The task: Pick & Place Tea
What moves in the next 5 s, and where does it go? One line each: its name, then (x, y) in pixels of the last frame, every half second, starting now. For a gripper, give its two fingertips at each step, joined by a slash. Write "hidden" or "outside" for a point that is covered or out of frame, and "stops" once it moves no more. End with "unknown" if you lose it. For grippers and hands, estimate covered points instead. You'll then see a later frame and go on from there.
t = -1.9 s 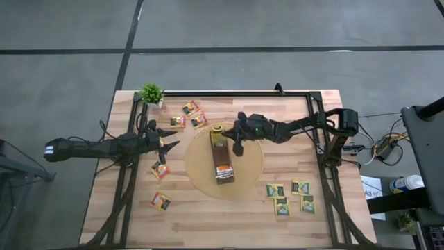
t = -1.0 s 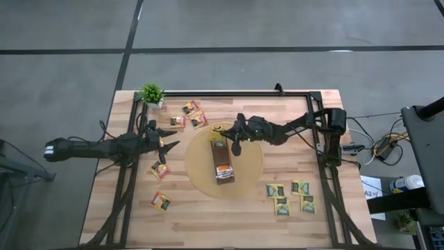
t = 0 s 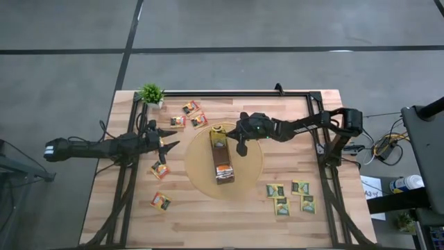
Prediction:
yellow tea packet: (218, 134) (218, 134) (218, 134) (218, 134) (218, 135) (217, 137) (216, 137) (215, 135) (215, 135) (215, 138) (217, 146)

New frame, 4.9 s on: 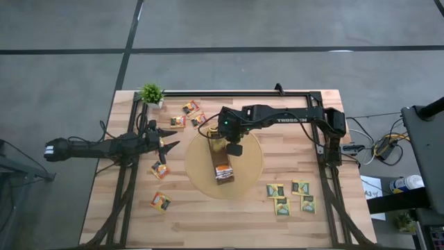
yellow tea packet: (217, 144) (216, 156) (217, 158) (217, 159) hidden hidden hidden hidden hidden hidden hidden
robot's right gripper: (226, 138)/(226, 138) (224, 144)/(224, 138) (216, 153)/(213, 148) (212, 157)/(209, 152) (214, 159)/(211, 156) (216, 155)/(213, 152) (214, 156)/(211, 154) (218, 158)/(215, 156) (220, 155)/(218, 152) (218, 158)/(215, 152) (220, 160)/(218, 153)

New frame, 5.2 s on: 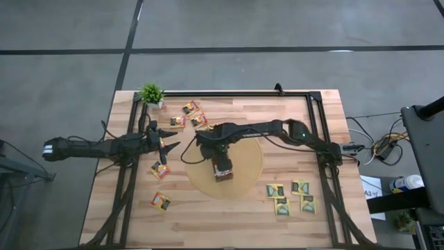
robot's right gripper: (219, 157)/(218, 155) (212, 149)/(212, 149) (210, 143)/(210, 143) (213, 130)/(213, 130) (221, 129)/(221, 129) (212, 132)/(212, 132) (212, 132)/(212, 132) (212, 129)/(212, 129) (213, 128)/(213, 128) (210, 130)/(216, 128) (208, 130)/(216, 127)

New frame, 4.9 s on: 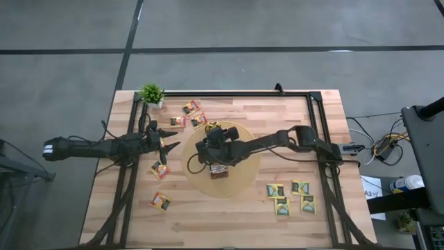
robot's right gripper: (208, 130)/(216, 127) (206, 137)/(213, 132) (210, 132)/(215, 128) (214, 133)/(217, 129) (207, 132)/(210, 128) (226, 117)/(231, 113) (258, 93)/(265, 92) (265, 97)/(271, 95) (292, 82)/(299, 84) (242, 91)/(242, 87) (242, 100)/(244, 96)

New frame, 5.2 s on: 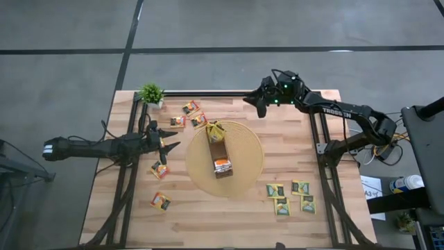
robot's right gripper: (242, 100)/(244, 96) (235, 116)/(236, 113) (226, 118)/(227, 116) (227, 127)/(228, 124) (226, 129)/(227, 126) (222, 129)/(223, 127) (223, 132)/(223, 131) (224, 132)/(224, 132) (223, 129)/(223, 129) stops

